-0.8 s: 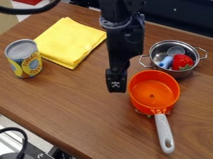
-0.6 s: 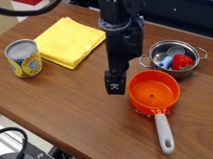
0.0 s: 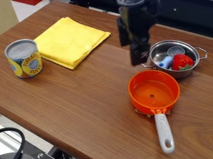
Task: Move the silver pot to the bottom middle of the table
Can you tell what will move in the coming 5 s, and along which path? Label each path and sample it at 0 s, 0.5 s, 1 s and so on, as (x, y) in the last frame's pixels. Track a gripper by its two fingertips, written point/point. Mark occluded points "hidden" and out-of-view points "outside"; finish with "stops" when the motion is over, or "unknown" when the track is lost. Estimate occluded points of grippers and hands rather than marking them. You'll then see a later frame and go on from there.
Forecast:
silver pot: (174, 59) (174, 59) (174, 59) (174, 59) (174, 59) (173, 59) (172, 59) (170, 58) (165, 52) (154, 48) (127, 48)
red toy strawberry: (182, 63) (182, 63) (182, 63) (182, 63) (182, 63) (182, 63) (180, 63) (177, 63) (172, 57) (160, 53) (130, 54)
blue-handled gray scoop: (171, 57) (171, 57) (171, 57) (171, 57) (171, 57) (171, 57) (169, 57) (168, 56) (163, 49) (152, 47) (125, 47)
black robot gripper: (137, 65)/(125, 45) (147, 46)/(131, 31) (153, 46)/(133, 35) (158, 49)/(136, 38) (161, 53)/(139, 42) (158, 56)/(139, 46) (154, 57)/(144, 52) (152, 57)/(148, 55) (147, 50)/(144, 48) (137, 47)/(134, 45) (112, 47)/(109, 44)

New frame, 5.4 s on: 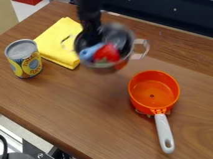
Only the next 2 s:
silver pot: (104, 48) (83, 74) (79, 87) (78, 95) (77, 99)
red toy strawberry: (107, 55) (82, 82) (77, 96) (76, 104) (75, 107)
blue-handled gray scoop: (103, 47) (83, 72) (79, 85) (79, 93) (78, 97)
black robot gripper: (91, 46)/(89, 42) (78, 66)/(76, 61) (75, 80)/(73, 75) (74, 86)/(73, 79) (74, 87)/(73, 77)

